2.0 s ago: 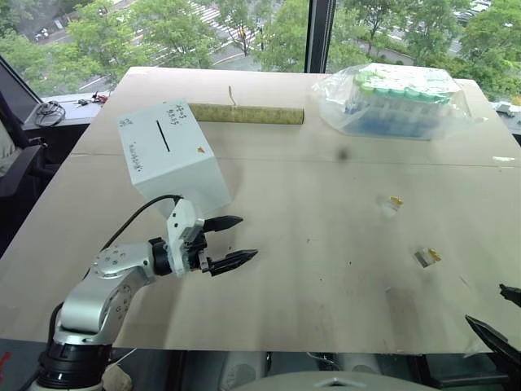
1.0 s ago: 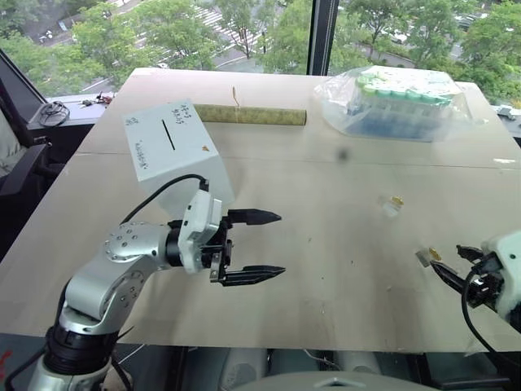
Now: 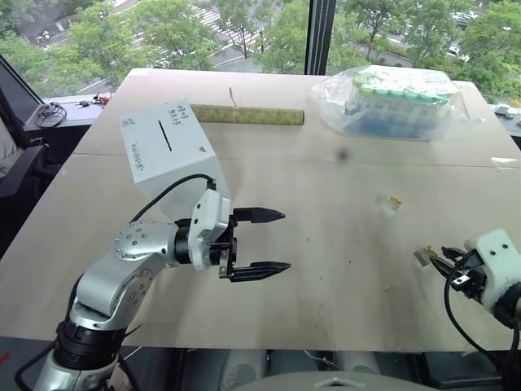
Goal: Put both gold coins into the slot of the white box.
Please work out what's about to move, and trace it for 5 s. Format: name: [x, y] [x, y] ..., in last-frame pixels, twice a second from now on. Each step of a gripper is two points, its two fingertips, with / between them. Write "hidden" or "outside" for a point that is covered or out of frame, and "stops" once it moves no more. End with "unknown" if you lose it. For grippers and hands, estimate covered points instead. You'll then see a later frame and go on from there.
gold coin: [434, 254] [434, 254] [434, 254] [425, 243] [374, 195] [337, 192] [337, 188] [338, 191] [339, 194] [341, 195] [322, 146]
left gripper: [285, 216]/[291, 265] [286, 212]/[292, 261] [287, 209]/[294, 257] [292, 206]/[298, 247] [322, 196]/[319, 218] [351, 182]/[350, 204] [344, 183]/[348, 198] [342, 185]/[343, 199] [339, 186]/[339, 200] [337, 192]/[337, 195] [317, 147]/[317, 149]
right gripper: [441, 248]/[429, 257] [438, 249]/[430, 256] [436, 249]/[431, 254] [428, 237]/[426, 242] [378, 187]/[377, 195] [342, 184]/[339, 192] [340, 180]/[339, 189] [341, 183]/[340, 191] [342, 185]/[341, 193] [343, 184]/[343, 193] [395, 153]/[369, 195]

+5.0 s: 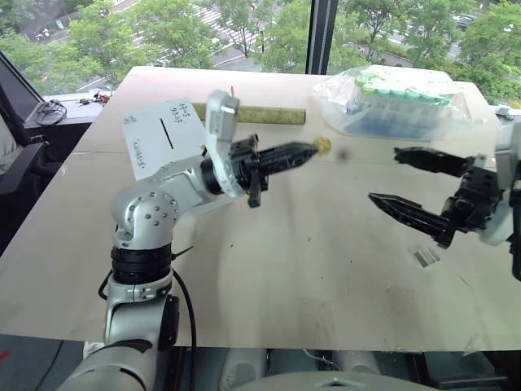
left gripper: [317, 147]/[317, 149] [166, 91]/[169, 91] [160, 119]/[163, 119] [162, 127]/[165, 127] [160, 130]/[163, 130] [163, 132]/[166, 132] [197, 135]/[207, 144] [240, 139]/[259, 159] [282, 171]/[298, 201] [282, 189]/[293, 222] [281, 187]/[293, 221]
right gripper: [395, 153]/[369, 195] [397, 116]/[379, 170] [386, 113]/[374, 171] [388, 113]/[377, 169] [388, 116]/[377, 170] [386, 120]/[376, 173] [392, 134]/[376, 180] [400, 152]/[378, 187] [408, 183]/[381, 204] [409, 193]/[392, 204] [402, 193]/[393, 200]

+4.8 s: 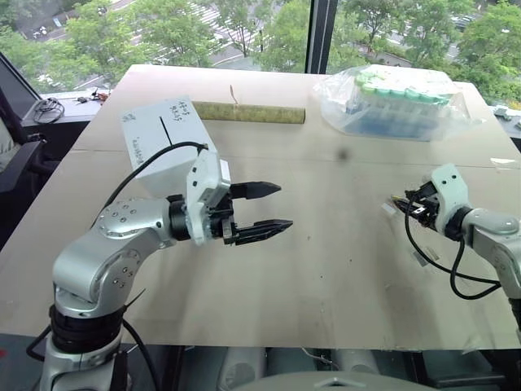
gold coin: [396, 201] [396, 201] [402, 189] [356, 170] [334, 170] [329, 171] [318, 145] [310, 126] hidden hidden hidden
left gripper: [282, 187]/[293, 222] [280, 185]/[293, 220] [282, 174]/[296, 204] [314, 162]/[319, 176] [324, 165]/[327, 178] [325, 170]/[327, 176] [315, 147]/[317, 150] [252, 115]/[255, 116] [166, 103]/[169, 103] [161, 124]/[164, 124] [162, 129]/[165, 129]
right gripper: [405, 192]/[393, 200] [397, 195]/[393, 200] [401, 184]/[399, 188] [358, 162]/[355, 169] [336, 161]/[333, 169] [330, 162]/[328, 170] [351, 152]/[339, 177] [381, 140]/[361, 181] [402, 124]/[384, 174] [402, 111]/[387, 165] [398, 118]/[384, 170]

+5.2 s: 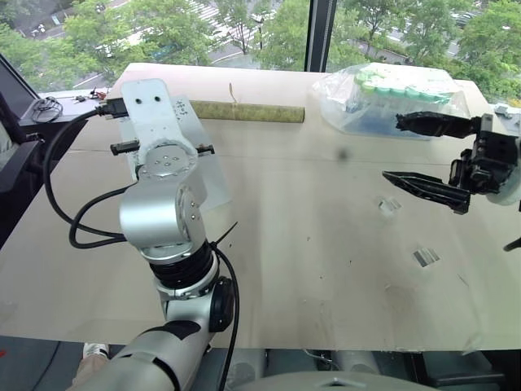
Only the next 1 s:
left gripper: [163, 131]/[166, 131] [140, 135]/[176, 127] [268, 168]/[288, 187]
right gripper: [396, 121]/[383, 173] [396, 121]/[383, 174] [433, 200]/[409, 236]

